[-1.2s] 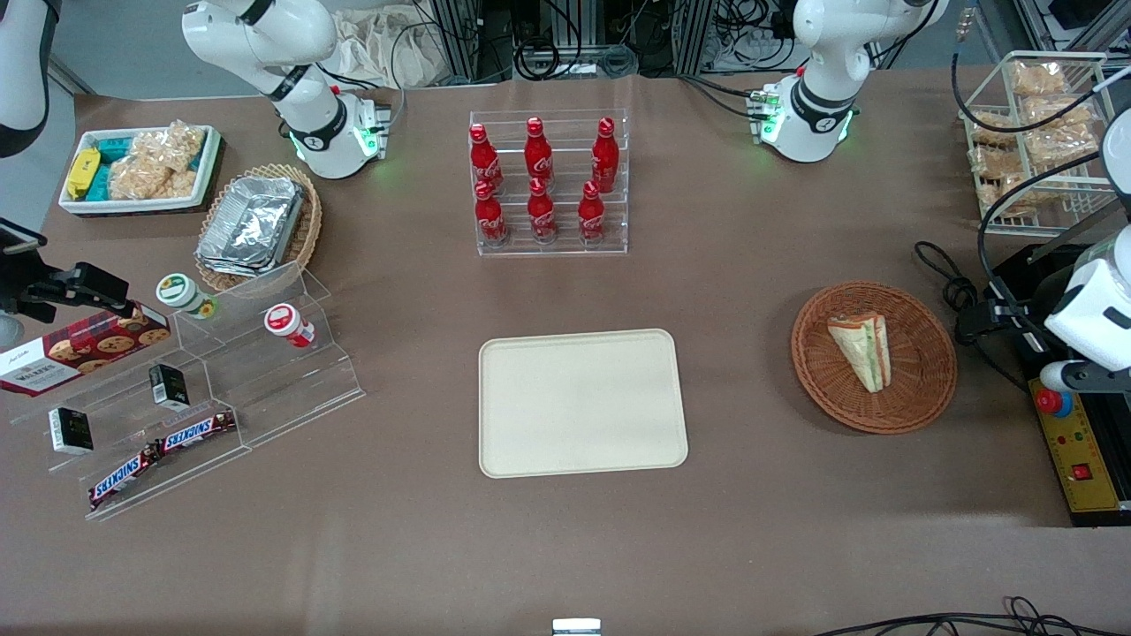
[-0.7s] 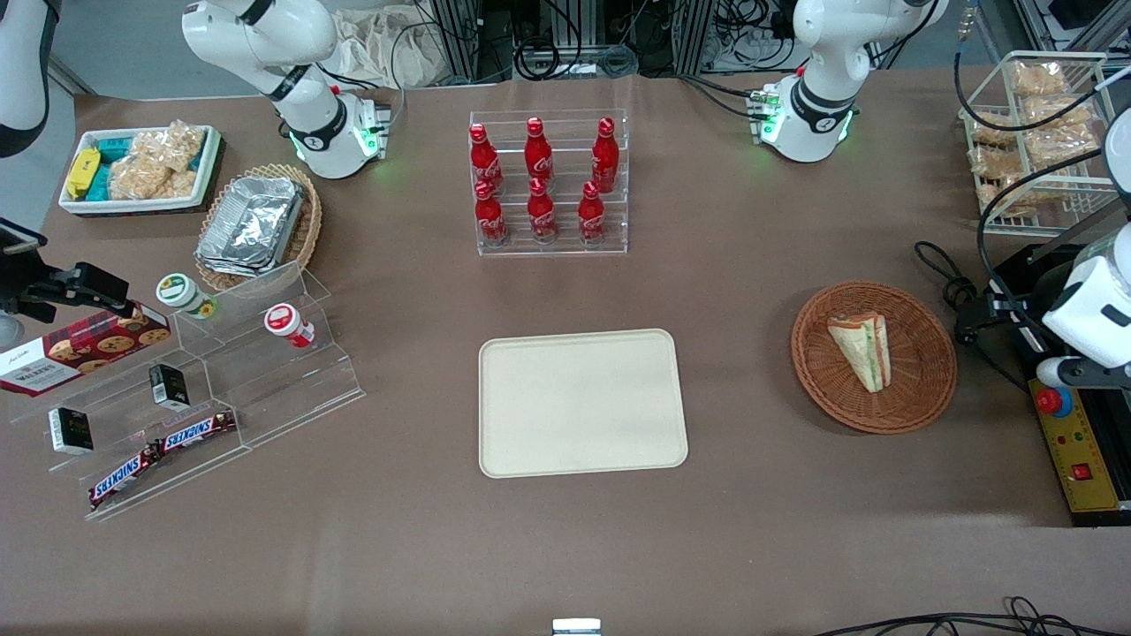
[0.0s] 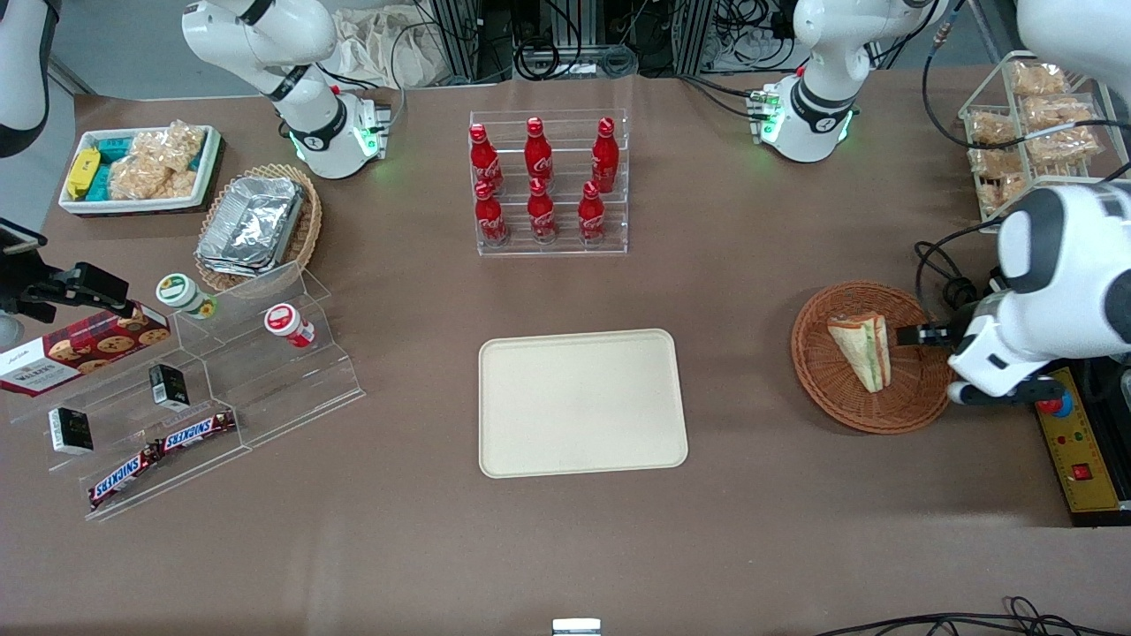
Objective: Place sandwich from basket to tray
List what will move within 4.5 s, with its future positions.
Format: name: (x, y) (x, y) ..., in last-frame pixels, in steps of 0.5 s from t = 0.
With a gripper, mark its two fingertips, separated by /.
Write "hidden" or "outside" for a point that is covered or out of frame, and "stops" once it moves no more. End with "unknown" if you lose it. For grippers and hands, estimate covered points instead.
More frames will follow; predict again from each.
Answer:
wrapped triangular sandwich: (862, 348) (862, 348) (862, 348) (915, 348) (867, 356) hidden hidden (650, 399) stops
gripper: (902, 340)/(959, 335) (856, 355)/(903, 342) (851, 355)/(878, 347) (907, 343)/(923, 339) (900, 345)/(911, 344) (702, 378)/(712, 378) (650, 393)/(659, 393) (638, 396)/(680, 397) (745, 392)/(805, 385) (914, 345)/(986, 342)

